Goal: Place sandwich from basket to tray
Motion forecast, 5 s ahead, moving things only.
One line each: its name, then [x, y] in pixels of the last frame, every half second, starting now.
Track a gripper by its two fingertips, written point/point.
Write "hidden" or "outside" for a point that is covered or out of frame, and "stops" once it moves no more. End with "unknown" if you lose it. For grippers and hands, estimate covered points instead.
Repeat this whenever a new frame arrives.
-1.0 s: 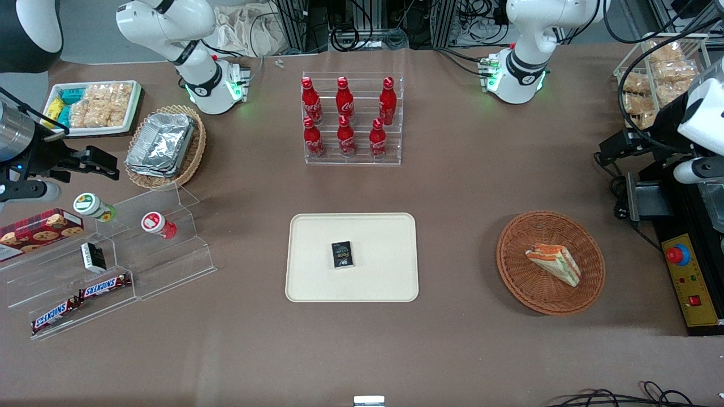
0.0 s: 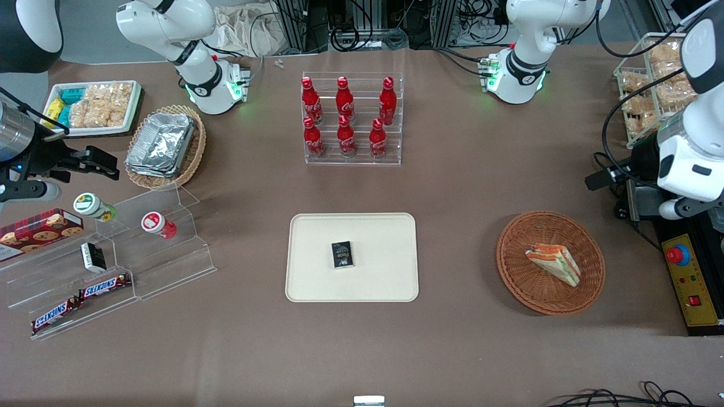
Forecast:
wrapped triangular sandwich: [554, 263] [554, 263] [554, 263] [554, 263] [555, 264] [562, 267] [563, 248] [491, 233] [439, 235] [413, 251] [399, 258]
gripper: [592, 192]/[631, 176] [577, 218]/[606, 195] [565, 252]/[576, 221] [549, 267]/[559, 238] [547, 271]/[558, 244] [562, 268]/[565, 257] [565, 248]/[569, 242] [491, 218]/[498, 215] [416, 218]/[423, 218] [400, 245]/[406, 244] [385, 253]/[407, 250]

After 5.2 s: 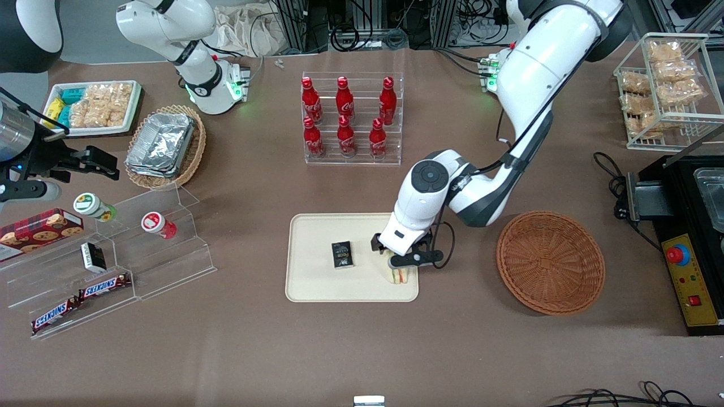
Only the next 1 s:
gripper: [381, 257]/[412, 253] [441, 252]/[478, 243] [536, 194]/[581, 189]

